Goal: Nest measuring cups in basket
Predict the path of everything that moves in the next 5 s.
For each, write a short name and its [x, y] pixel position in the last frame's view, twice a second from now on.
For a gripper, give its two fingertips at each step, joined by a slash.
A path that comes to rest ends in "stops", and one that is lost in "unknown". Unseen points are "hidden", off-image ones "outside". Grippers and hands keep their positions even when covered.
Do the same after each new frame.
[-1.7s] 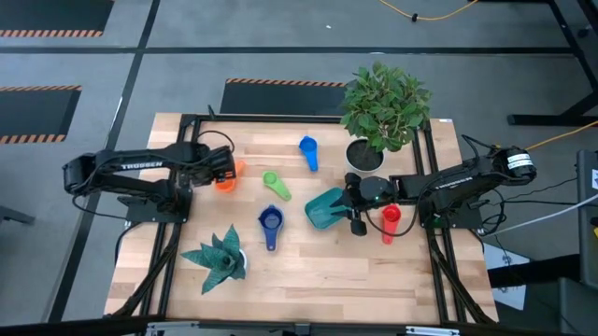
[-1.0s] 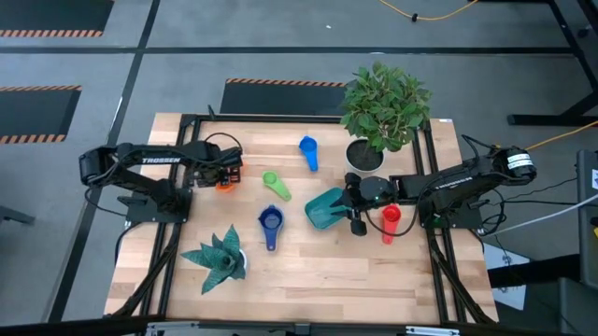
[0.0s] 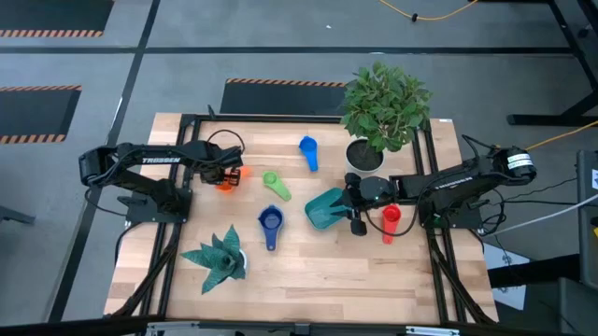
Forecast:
orange measuring cup: [231, 179] [250, 168] [274, 168] [276, 194] [272, 226] stops
robot's left gripper: [216, 181]/[217, 181] [235, 164]/[235, 164] [264, 152]/[264, 152] [277, 182]/[277, 182] [276, 208]/[276, 208] [272, 207]/[272, 207] [272, 205]/[271, 207] [272, 209]/[270, 212] [267, 220]/[267, 222] [254, 221]/[254, 221] [251, 226]/[251, 226]
robot's right gripper: [331, 213]/[330, 207] [331, 213]/[330, 207] [331, 213]/[330, 207] [331, 213]/[330, 207] [331, 213]/[330, 207] [331, 213]/[330, 207] [331, 213]/[330, 207] [329, 212]/[329, 206] [320, 216]/[319, 209] [296, 229]/[295, 221] [294, 235]/[292, 228]

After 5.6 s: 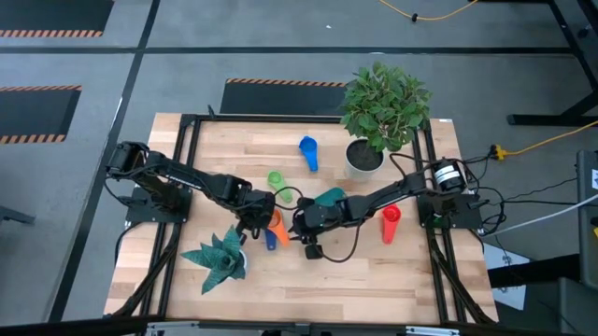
robot's left gripper: [258, 228]/[258, 228] [262, 228]/[262, 229] [258, 234]/[258, 234] [261, 236]/[261, 236] [264, 237]/[264, 237] [262, 236]/[262, 237] [266, 237]/[266, 237] [266, 236]/[266, 236] [268, 236]/[268, 236] [279, 219]/[278, 220] [299, 170]/[300, 175]
robot's right gripper: [290, 238]/[289, 232] [285, 238]/[284, 232] [291, 236]/[290, 230] [291, 238]/[290, 232] [287, 238]/[286, 232] [292, 238]/[291, 231] [279, 239]/[278, 233] [282, 243]/[281, 236] [289, 227]/[288, 221] [310, 213]/[309, 206] [338, 201]/[337, 194]

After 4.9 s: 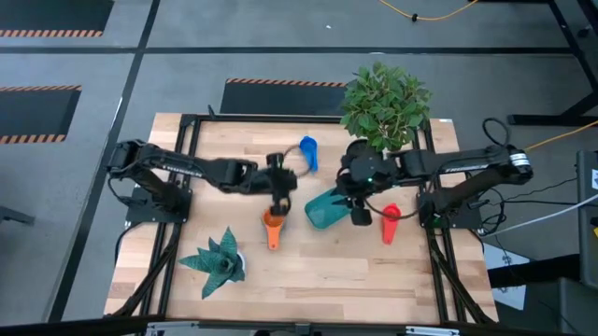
bright blue measuring cup: [309, 152] [309, 152] [309, 152] [309, 152] [309, 152] [306, 154] [304, 156] [302, 150] [287, 152] [274, 185] [267, 210]
robot's left gripper: [295, 182]/[296, 186] [301, 127]/[306, 134] [304, 126]/[309, 130] [298, 137]/[304, 140] [298, 143]/[304, 146] [298, 145]/[304, 148] [299, 146]/[301, 147] [301, 140]/[301, 140] [287, 140]/[287, 141] [276, 175]/[276, 175] [262, 198]/[262, 199]
robot's right gripper: [333, 203]/[331, 196] [353, 197]/[352, 189] [355, 196]/[353, 188] [356, 196]/[355, 189] [356, 196]/[354, 189] [356, 197]/[355, 189] [362, 197]/[361, 189] [372, 198]/[371, 190] [377, 203]/[377, 196] stops

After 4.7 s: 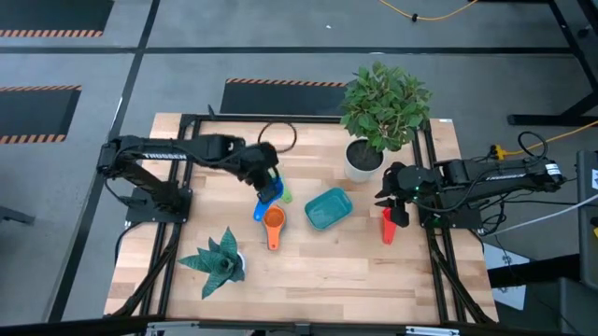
bright blue measuring cup: [269, 199] [265, 217] [271, 222] stops
robot's left gripper: [271, 183]/[271, 183] [263, 201]/[263, 202] [269, 210]/[269, 210] stops
robot's right gripper: [376, 204]/[376, 197] [376, 204]/[376, 197] [376, 204]/[376, 197] [376, 204]/[376, 197] [376, 204]/[376, 197] [375, 204]/[376, 197] [385, 195]/[387, 190] [398, 199]/[401, 194] [394, 210]/[397, 205] stops

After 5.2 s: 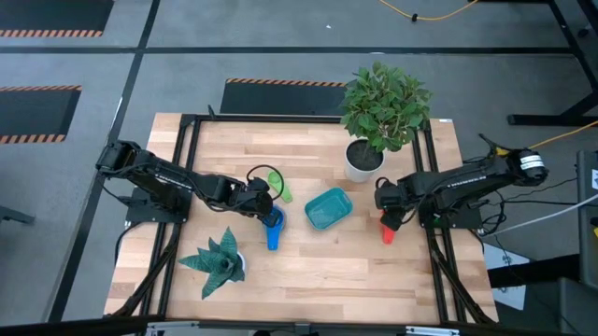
red measuring cup: [389, 223] [392, 224] [388, 223] [377, 219] [359, 213] [339, 212] [318, 212] [298, 213] [287, 219] [275, 225] [275, 224]
robot's left gripper: [267, 208]/[272, 211] [267, 208]/[272, 211] [267, 203]/[271, 207] [262, 193]/[264, 198] [238, 182]/[238, 188] [224, 172]/[225, 178] stops
robot's right gripper: [395, 210]/[398, 205] [396, 208]/[396, 207] [395, 208]/[395, 207] [381, 204]/[381, 203] [365, 199]/[365, 198] [341, 199]/[341, 199] [322, 200]/[323, 200] [295, 194]/[295, 193] [282, 205]/[282, 205] [277, 209]/[277, 209] [277, 209]/[277, 208]

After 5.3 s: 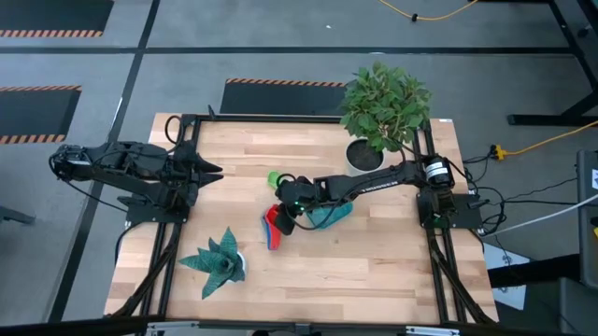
robot's left gripper: [224, 171]/[225, 176] [224, 171]/[225, 176] [224, 171]/[225, 176] [224, 171]/[225, 176] [224, 171]/[225, 176] [224, 171]/[225, 176] [224, 170]/[225, 176] [224, 170]/[225, 176] [227, 152]/[229, 158] [257, 143]/[261, 147] [267, 144]/[272, 146]
robot's right gripper: [277, 209]/[277, 208] [277, 209]/[277, 208] [277, 209]/[278, 208] [277, 209]/[278, 208] [276, 209]/[277, 208] [275, 211]/[278, 206] [285, 217]/[287, 211] [322, 211]/[322, 204] [341, 220]/[341, 214] [344, 232]/[342, 226] [336, 232]/[334, 226]

